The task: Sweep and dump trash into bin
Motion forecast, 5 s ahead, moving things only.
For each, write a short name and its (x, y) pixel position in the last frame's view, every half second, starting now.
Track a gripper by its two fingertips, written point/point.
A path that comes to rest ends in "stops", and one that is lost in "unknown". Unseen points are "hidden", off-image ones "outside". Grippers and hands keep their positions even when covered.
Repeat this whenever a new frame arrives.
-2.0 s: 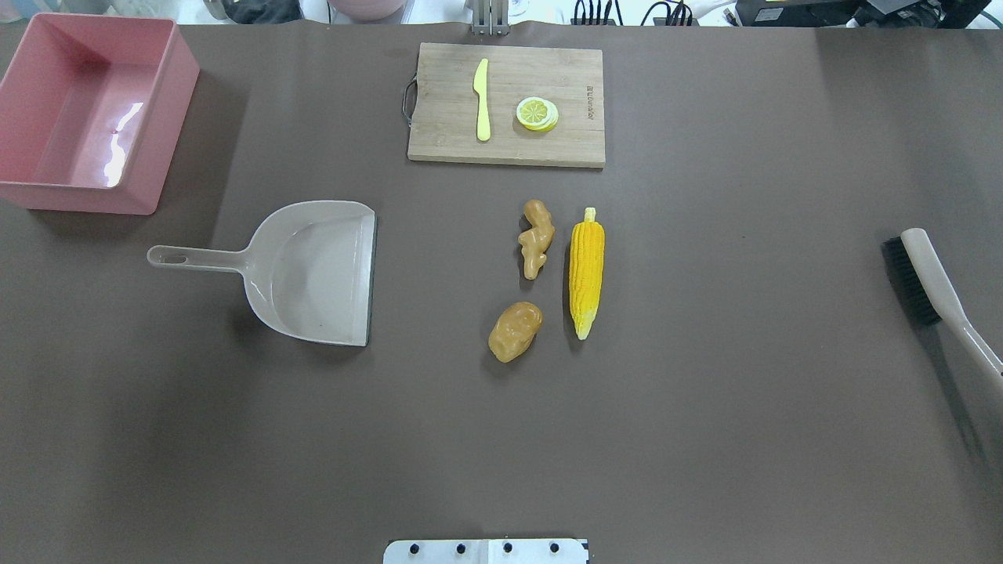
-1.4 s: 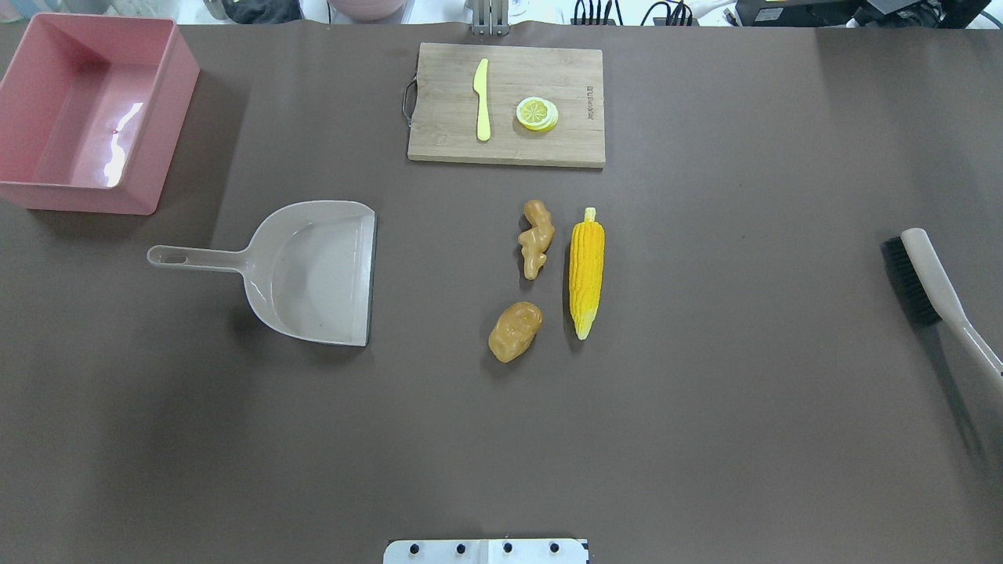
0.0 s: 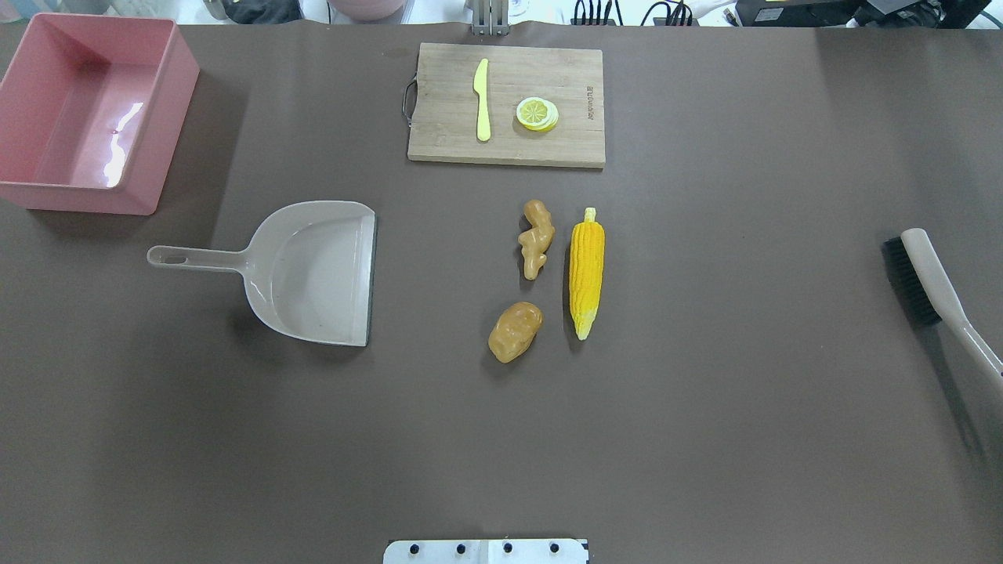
robot's left gripper: outside outside (10, 94)/(65, 123) (78, 110)/(125, 144) (130, 151)/(170, 187) (142, 153)/(179, 192) (176, 173)/(204, 219) (174, 187)/(191, 238) (179, 195)/(192, 248) (185, 201)/(192, 256) (202, 210)/(206, 262)

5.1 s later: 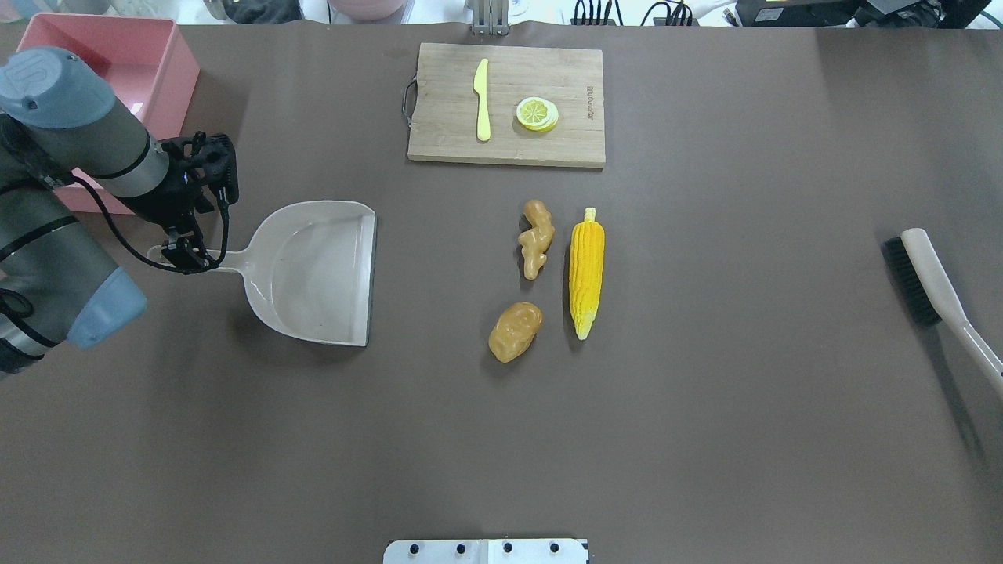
robot's left gripper: (208, 214)/(211, 266) (216, 223)/(217, 275) (223, 237)/(219, 289) (237, 256)/(230, 308) (232, 257)/(222, 309) (228, 257)/(215, 306) (217, 259)/(205, 300) (214, 258)/(203, 294) (215, 260)/(207, 289) (215, 263)/(209, 286) (211, 259)/(206, 278)

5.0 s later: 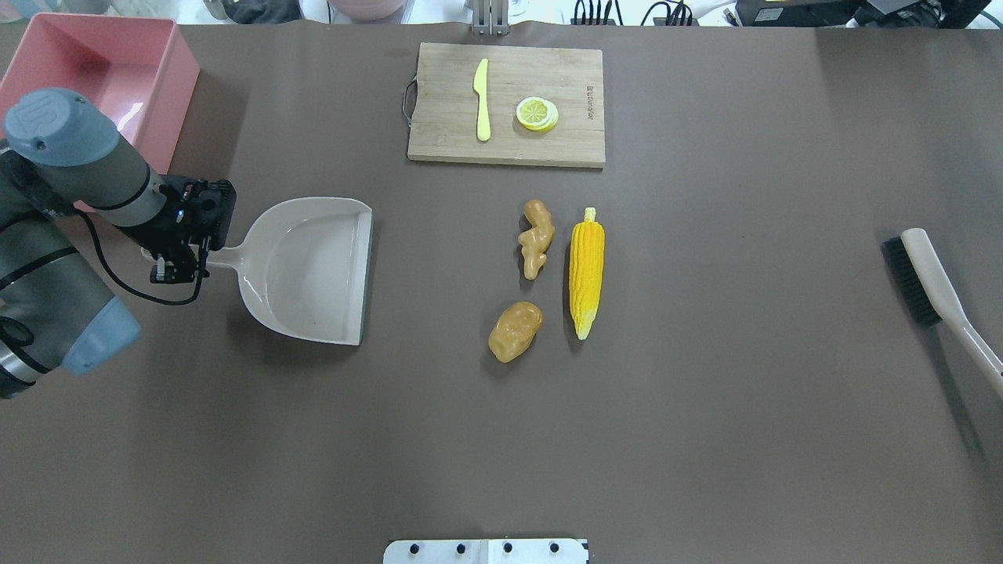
white dustpan: (287, 268) (288, 246) (298, 236) (309, 228) (310, 226) (312, 227) (314, 227) (317, 225) stops
robot's left gripper: (212, 261)/(207, 280) (204, 239)/(200, 258) (224, 224)/(220, 243) (227, 219)/(223, 240) (226, 219)/(222, 239) (227, 219)/(223, 240) (230, 218)/(225, 239) stops
robot's right gripper: outside outside outside outside (995, 216)/outside outside outside (981, 327)/outside (971, 349)/outside (959, 366)/outside (948, 358)/(1001, 347)

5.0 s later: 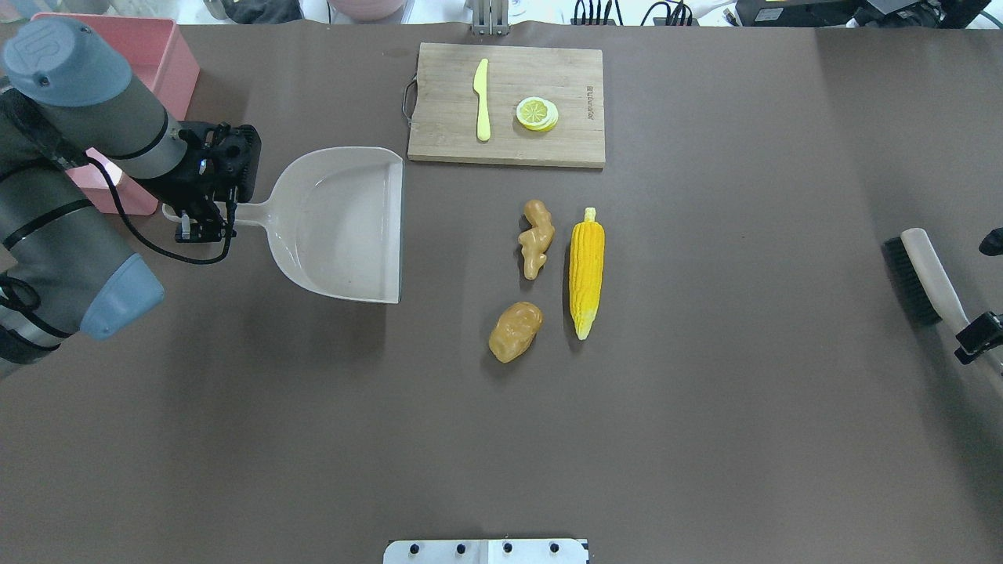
white dustpan: (321, 222) (322, 223) (323, 224) (323, 224) (321, 225) (322, 224) (324, 224) (326, 216) (327, 212) (328, 207) (340, 210)
white brush with black bristles: (940, 295) (940, 295) (940, 295) (940, 295) (939, 288) (937, 260) (950, 203) (916, 192) (852, 195) (792, 222) (763, 244)
robot's left gripper: (235, 216)/(231, 236) (238, 216)/(234, 236) (239, 216)/(235, 237) (238, 217)/(234, 237) (236, 218)/(232, 238) (237, 217)/(234, 238) (239, 216)/(235, 236) (240, 213)/(238, 234) (241, 213)/(238, 233) (241, 210)/(240, 230) (253, 200)/(252, 221)
robot's right gripper: (949, 359)/(1001, 348) (942, 355)/(995, 345) (937, 352)/(980, 346) (935, 353)/(971, 348) (938, 349)/(955, 346) (934, 317)/(949, 314) (950, 257)/(966, 254) (905, 257)/(923, 260) (838, 256)/(855, 256) (772, 282)/(790, 280) (752, 308)/(770, 305)

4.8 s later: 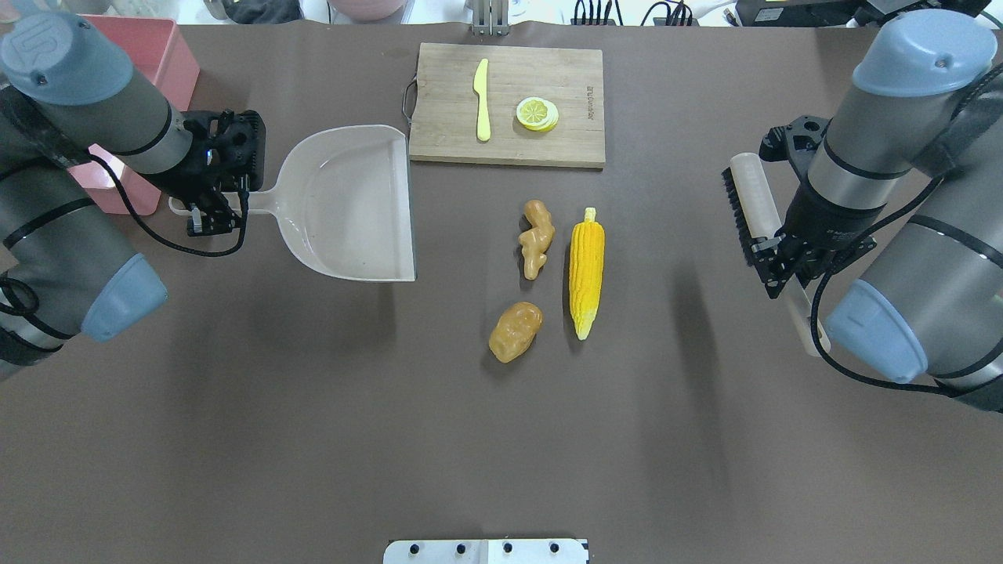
white dustpan: (329, 204) (362, 223) (381, 239) (370, 246) (378, 255) (386, 263) (394, 271) (400, 277) (406, 282) stops
white brush with black bristles: (768, 241) (754, 249) (737, 251) (715, 244) (709, 253) (702, 262) (693, 269) (681, 273) (668, 276) (651, 280) (617, 285)
robot's left gripper: (244, 203)/(243, 224) (292, 212)/(290, 234) (302, 225)/(299, 246) (282, 234)/(279, 255) (282, 246)/(280, 267) (306, 254)/(303, 274) (311, 259)/(309, 279) (317, 269)/(315, 289) (323, 278)/(320, 298) stops
robot's right gripper: (757, 301)/(775, 299) (745, 315)/(763, 313) (733, 303)/(751, 301) (713, 302)/(731, 300) (713, 304)/(731, 303) (705, 308)/(722, 307) (687, 333)/(703, 331) (681, 353)/(697, 350) (667, 334)/(682, 332) (639, 325)/(655, 323) (613, 334)/(628, 333)

